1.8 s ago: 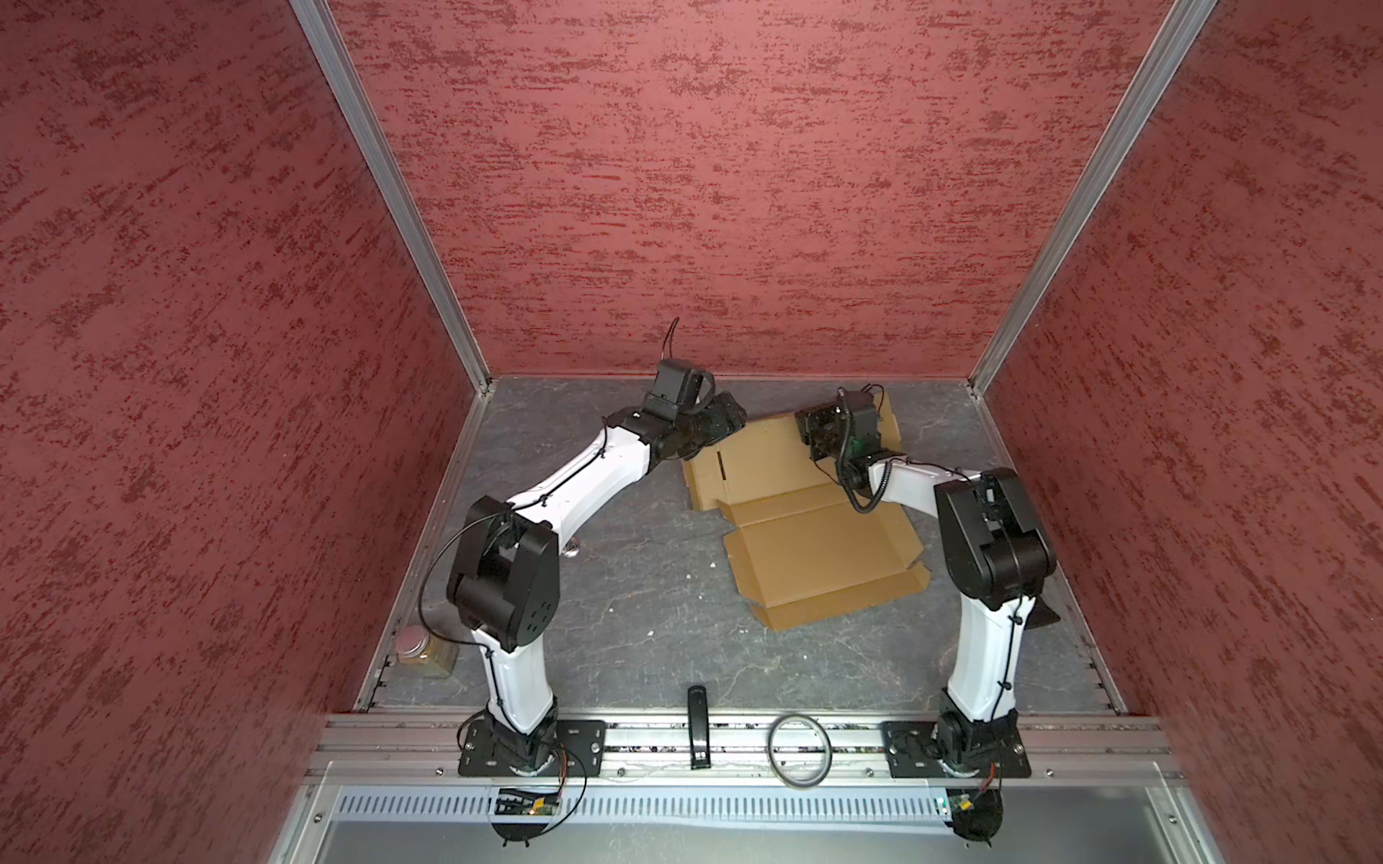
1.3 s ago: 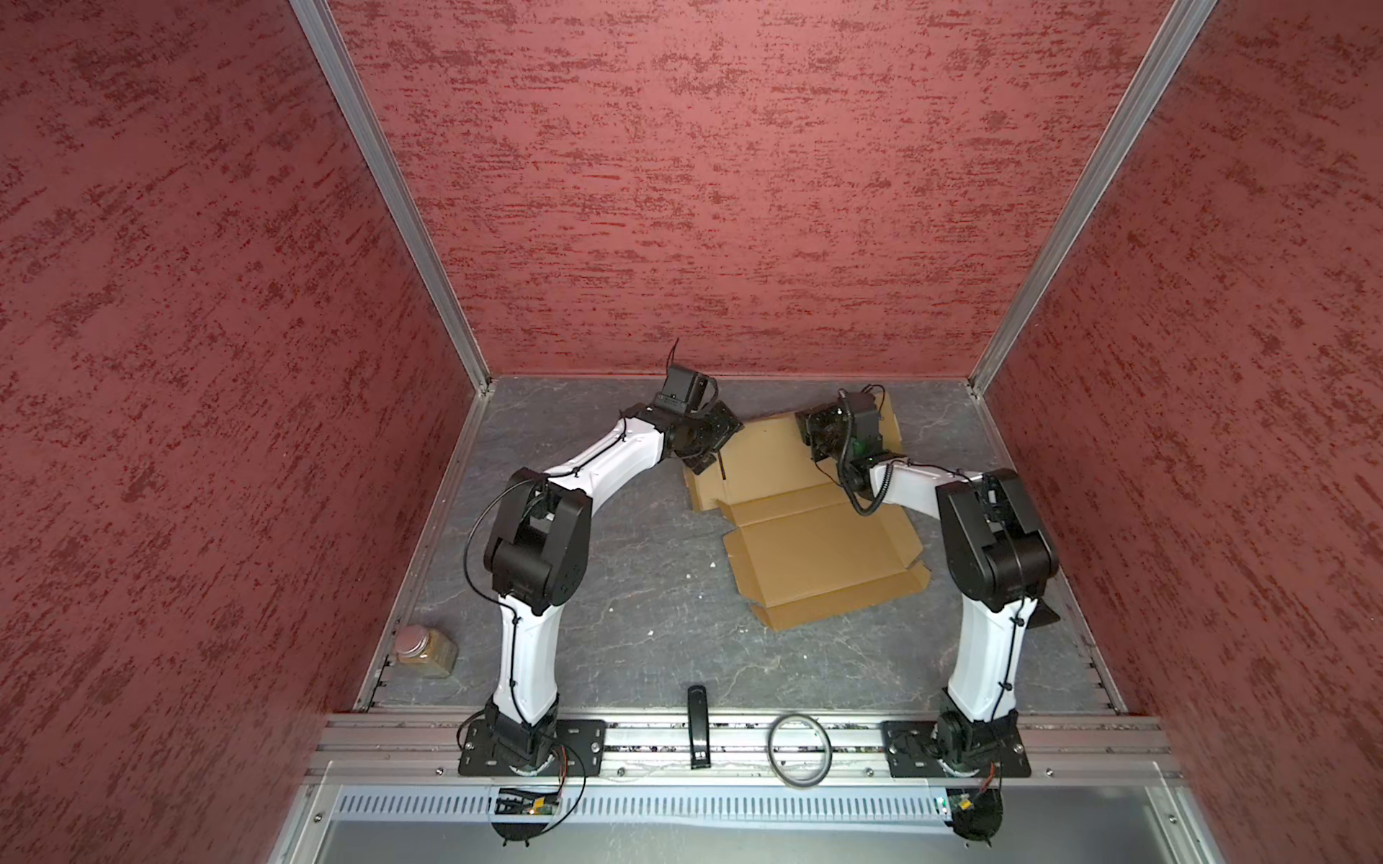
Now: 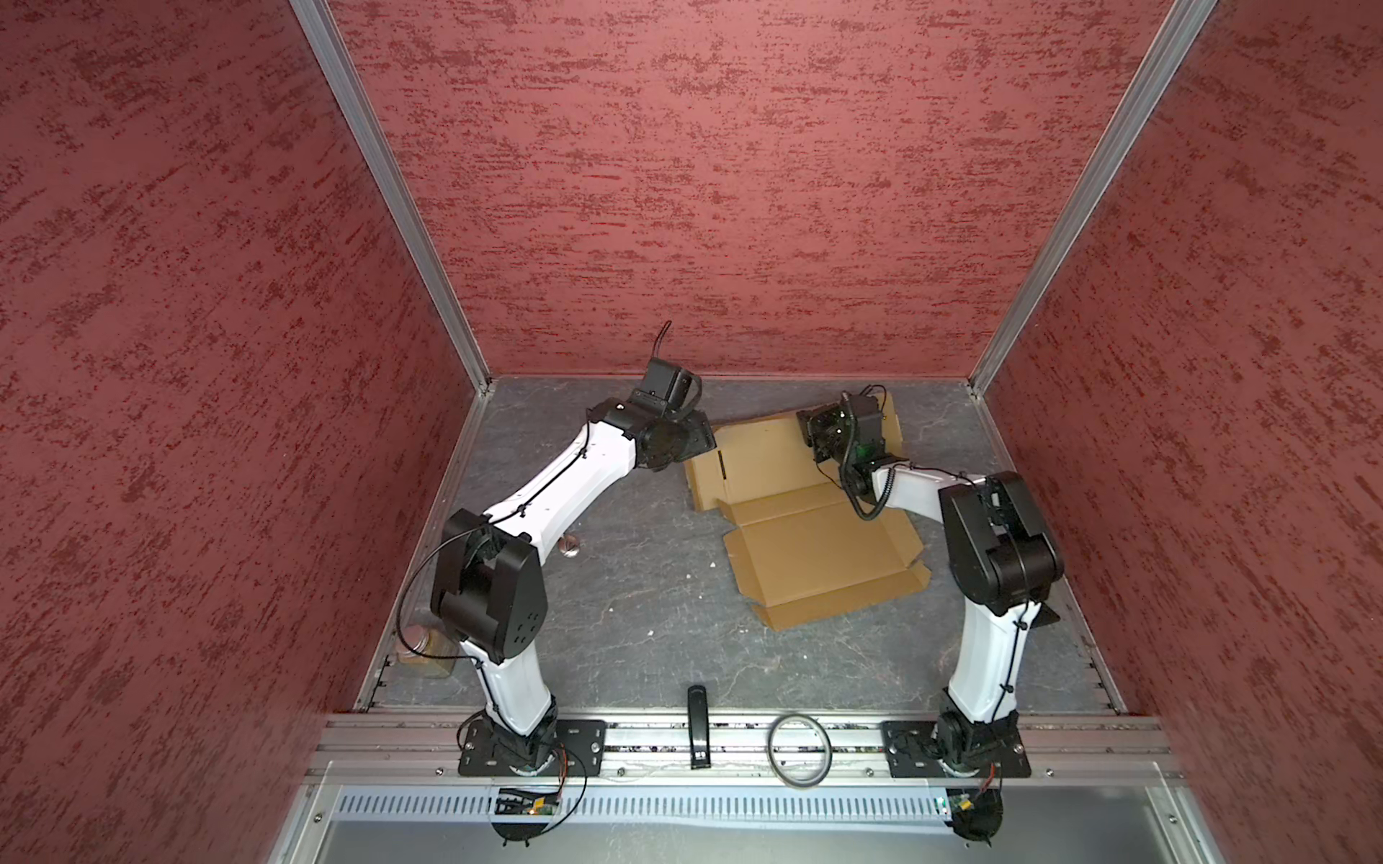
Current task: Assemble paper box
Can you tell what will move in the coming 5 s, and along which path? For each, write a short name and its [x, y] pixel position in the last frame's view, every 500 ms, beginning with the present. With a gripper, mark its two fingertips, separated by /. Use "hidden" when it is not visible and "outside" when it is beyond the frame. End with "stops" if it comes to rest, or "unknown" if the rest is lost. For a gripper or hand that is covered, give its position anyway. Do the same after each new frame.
brown cardboard box blank: [806, 510] [806, 510] [807, 507] [809, 504] [812, 500] [816, 494] [817, 489] [819, 485] [823, 482] stops
robot's left gripper: [675, 451]/[710, 437] [672, 469]/[697, 463] [687, 459]/[698, 457] [690, 461]/[693, 461] [695, 461]/[697, 461] [705, 457]/[707, 457] [712, 453]/[713, 453] [720, 447]/[721, 447] [718, 449]/[721, 449] [693, 443]/[720, 448] [668, 448]/[700, 449]
robot's right gripper: [804, 412]/[804, 412] [804, 413]/[804, 413] [804, 411]/[804, 411] [804, 408]/[804, 408] [803, 404]/[803, 404] [806, 401]/[806, 401] [811, 395]/[812, 399] [815, 388]/[816, 394] stops

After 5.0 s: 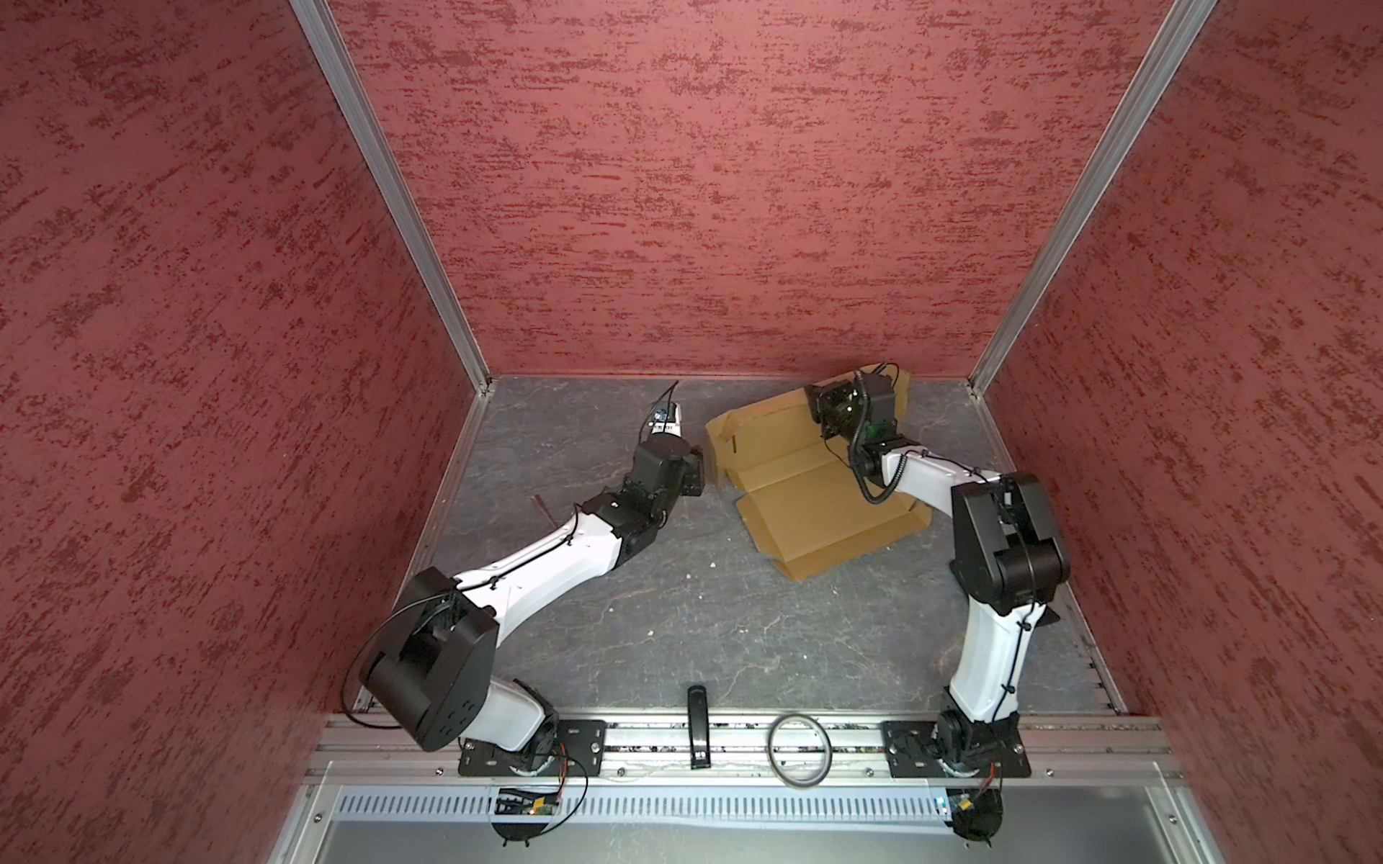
robot's left gripper: [668, 448]/[700, 449] [665, 469]/[695, 471] [672, 468]/[701, 471] [682, 466]/[709, 469] [698, 460]/[725, 465] [701, 461]/[725, 465] [690, 460]/[713, 464] [696, 464]/[718, 468] [700, 465]/[721, 470] [705, 457]/[727, 462] [722, 459]/[741, 464]

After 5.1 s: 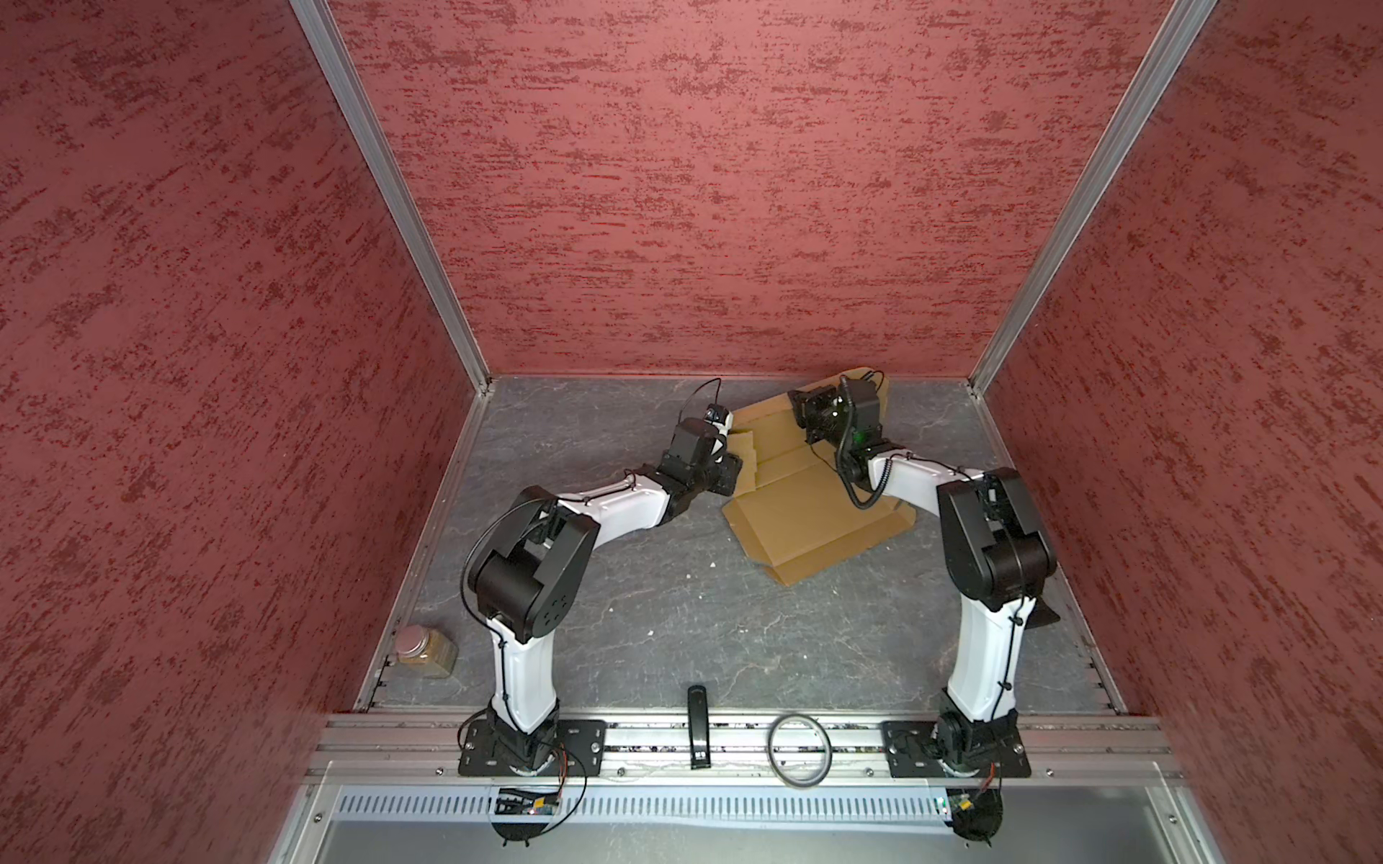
brown cardboard box blank: [806, 477] [806, 476] [806, 474] [805, 472] [802, 471] [800, 471] [798, 471] [796, 472] [793, 473] [784, 482] [773, 491]
robot's left gripper: [722, 458]/[742, 463] [723, 456]/[743, 460] [717, 454]/[739, 456] [714, 451]/[727, 452] [713, 451]/[719, 451] [710, 452]/[715, 452] [708, 452]/[714, 453] [705, 448]/[717, 450] [703, 451]/[709, 451] [694, 453]/[699, 453] [693, 452]/[697, 452]

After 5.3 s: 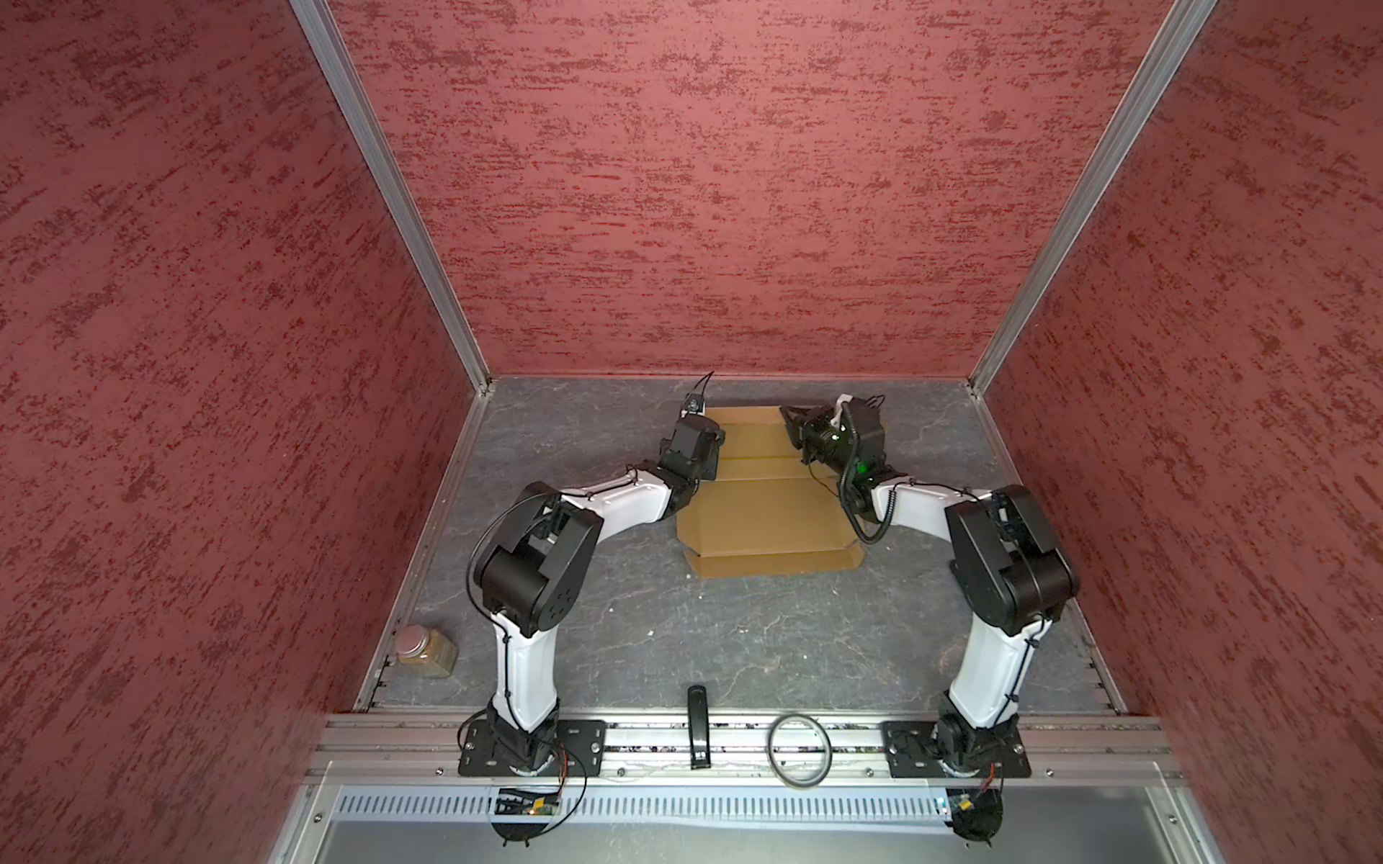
robot's right gripper: [785, 407]/[785, 408] [783, 408]/[783, 408] [782, 408]/[782, 408] [780, 412]/[780, 412] [779, 412]/[779, 412] [780, 411]/[780, 411] [779, 405]/[779, 406] [767, 393]/[767, 405] [758, 396]/[759, 411] [757, 418]/[762, 438] [752, 423]/[761, 442]

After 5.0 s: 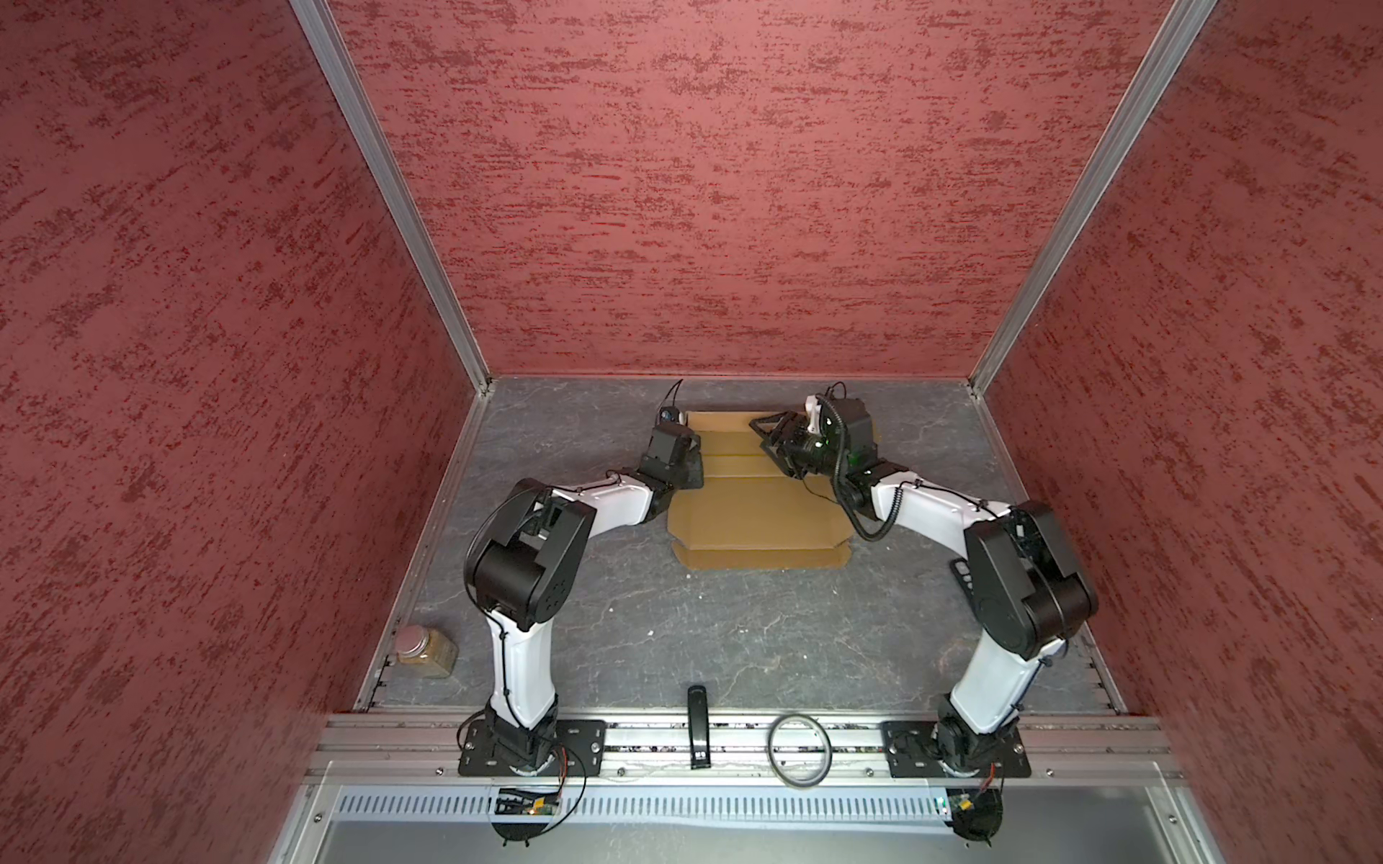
robot's left gripper: [684, 459]/[690, 459] [685, 459]/[691, 459] [685, 459]/[691, 459] [685, 459]/[694, 459] [678, 464]/[690, 463] [676, 455]/[690, 453] [677, 442]/[691, 440] [677, 432]/[691, 432] stops
robot's right gripper: [752, 423]/[761, 442] [743, 395]/[745, 397] [719, 420]/[719, 420] stops

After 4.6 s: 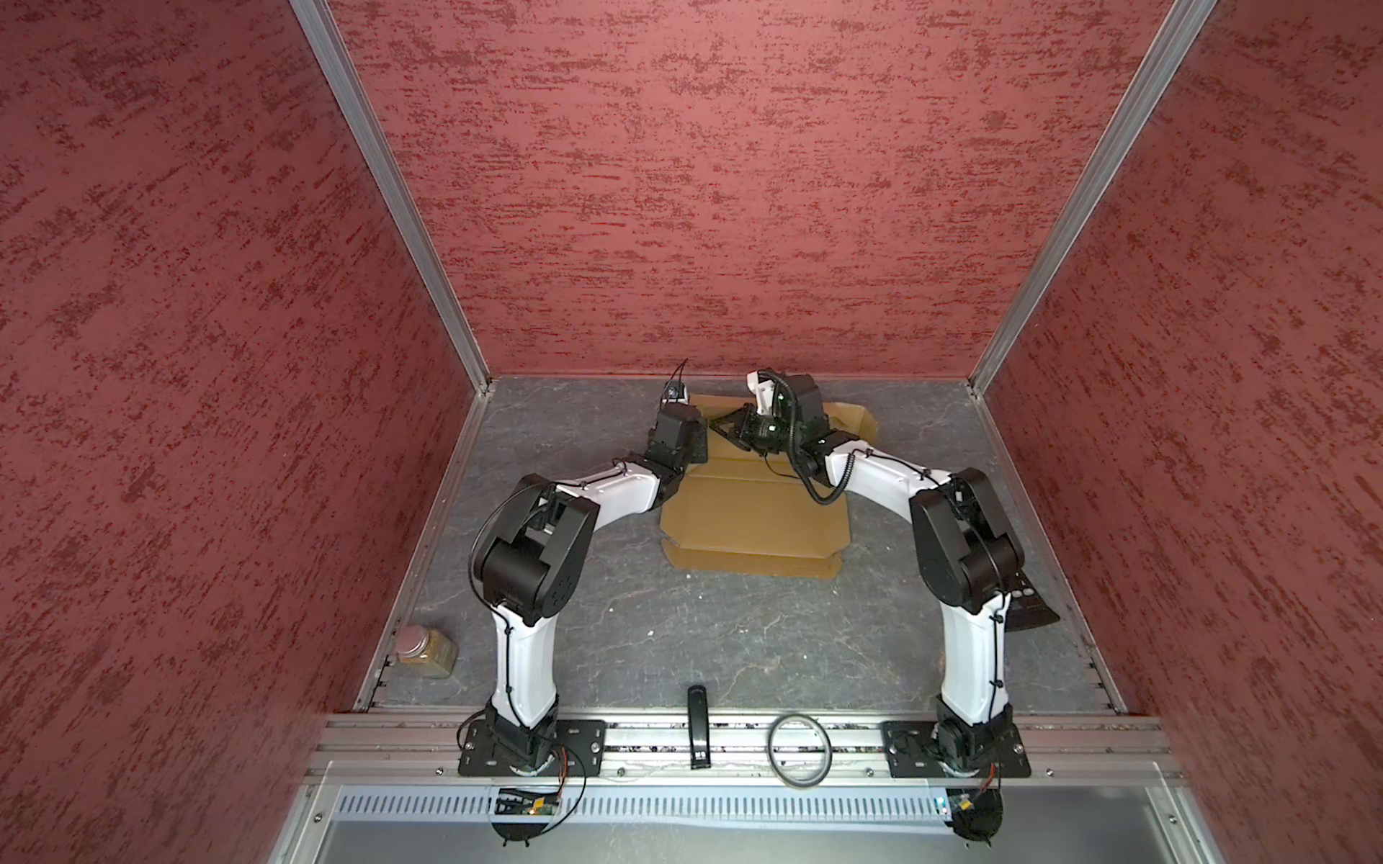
robot's right gripper: [714, 422]/[714, 422] [714, 422]/[714, 422] [714, 422]/[714, 422] [718, 411]/[718, 412] [723, 373]/[725, 374] [742, 389]/[743, 390] stops

